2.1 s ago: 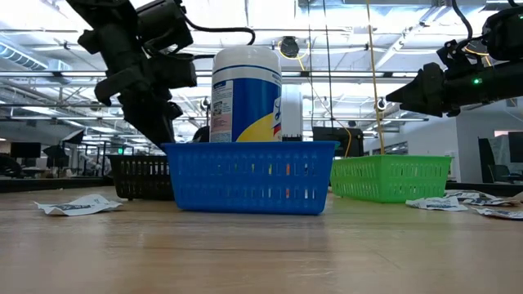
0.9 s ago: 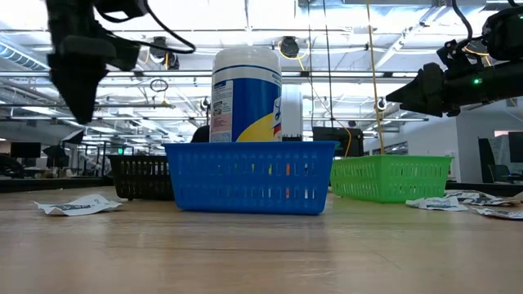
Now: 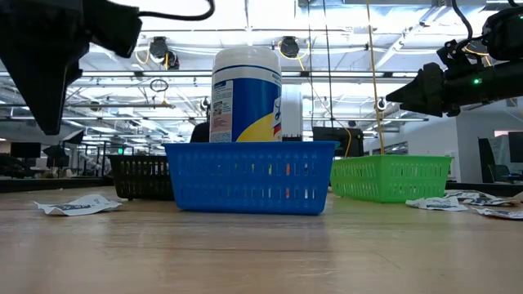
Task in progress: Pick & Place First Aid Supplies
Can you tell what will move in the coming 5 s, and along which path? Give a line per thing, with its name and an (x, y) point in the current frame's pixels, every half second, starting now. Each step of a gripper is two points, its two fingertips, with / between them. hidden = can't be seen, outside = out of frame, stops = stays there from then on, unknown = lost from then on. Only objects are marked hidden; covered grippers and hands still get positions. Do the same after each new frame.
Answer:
white printed packet: (79, 205) (79, 205) (79, 205) (79, 204) (41, 167) (13, 114) (33, 84) (129, 112) (159, 114) hidden hidden
robot's left gripper: (52, 133)/(49, 130) (69, 128)/(61, 117) (68, 194)/(55, 196) (46, 229)/(34, 235) (5, 191)/(4, 191) outside (33, 90)/(32, 90) (125, 118)/(125, 118) (162, 123)/(162, 123) (178, 143)/(177, 142) (189, 126)/(187, 118)

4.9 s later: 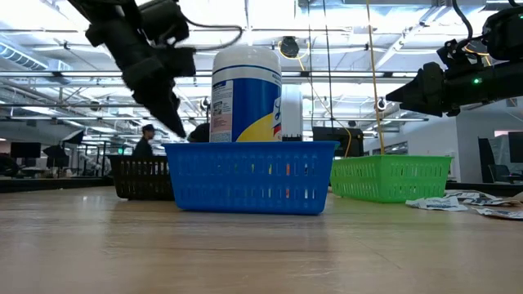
robot's left gripper: (186, 136)/(182, 131) (179, 91)/(179, 83) (141, 79)/(145, 70) (138, 94)/(139, 84) stops
robot's right gripper: (388, 102)/(402, 107) (388, 103)/(402, 107) (388, 102)/(402, 107) (388, 102)/(402, 107) (388, 102)/(402, 107) (388, 100)/(401, 105) (384, 79)/(394, 90) (377, 90)/(387, 100) (397, 108)/(412, 116) (419, 109)/(436, 121) (427, 117)/(443, 126)

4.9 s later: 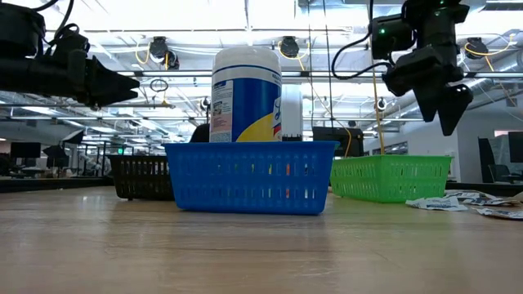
white printed packet: (472, 195) (472, 195) (472, 195) (472, 195) (473, 192) (466, 175) (443, 147) (405, 136) (374, 134) (372, 147) hidden
robot's right gripper: (424, 115)/(441, 125) (435, 123)/(444, 126) (450, 152)/(456, 151) (453, 176)/(460, 173) (462, 186)/(468, 184) (458, 170)/(458, 170) (453, 147)/(453, 147) (400, 124)/(401, 124) (376, 138)/(376, 138) (377, 152)/(378, 151) (361, 144)/(379, 143)

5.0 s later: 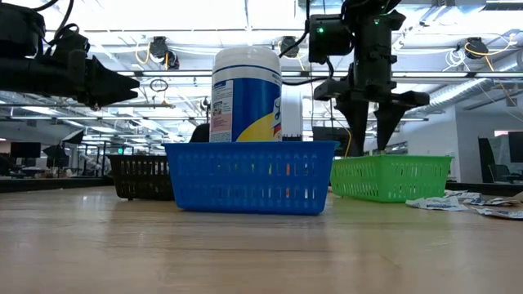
white printed packet: hidden hidden hidden hidden hidden hidden hidden hidden hidden (343, 138) (392, 140)
robot's right gripper: (361, 144)/(379, 143) (362, 131)/(376, 132) (337, 135)/(349, 135) (287, 137)/(298, 139) (283, 163)/(294, 164) (285, 180)/(296, 180) (288, 184)/(292, 185) (292, 176)/(292, 176) (311, 149)/(311, 149) (337, 134)/(337, 134) (390, 142)/(390, 142)

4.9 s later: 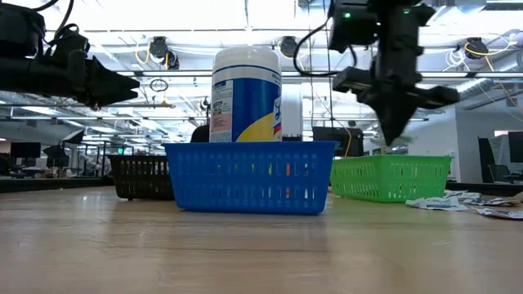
robot's right gripper: (383, 139)/(383, 139) (388, 162)/(388, 162) (374, 164)/(384, 166) (346, 142)/(368, 147) (331, 121)/(352, 127) (309, 130)/(327, 134) (312, 135)/(329, 138) (314, 170)/(331, 170) (312, 185)/(328, 185) (322, 181)/(322, 181) (326, 144)/(326, 144)

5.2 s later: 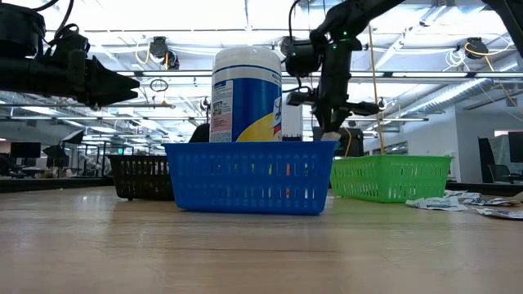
white printed packet: (330, 140) (351, 137) (375, 146) (390, 163) hidden hidden hidden hidden hidden hidden hidden
green plastic basket: (391, 178) (391, 178) (391, 178) (391, 178) (391, 178) (388, 178) (378, 178) (372, 178) (366, 178) (352, 178) (346, 178)
blue plastic basket: (250, 177) (250, 177) (250, 177) (250, 177) (250, 177) (250, 177) (250, 177) (250, 177) (249, 177) (243, 177) (236, 177)
robot's right gripper: (326, 140)/(327, 140) (342, 138)/(342, 138) (362, 144)/(362, 144) (373, 160)/(385, 161) (368, 135)/(388, 138) (419, 154)/(424, 153) (400, 165)/(400, 165) (409, 164)/(409, 164) (412, 165)/(412, 165) (371, 158)/(371, 158) (386, 159)/(387, 159)

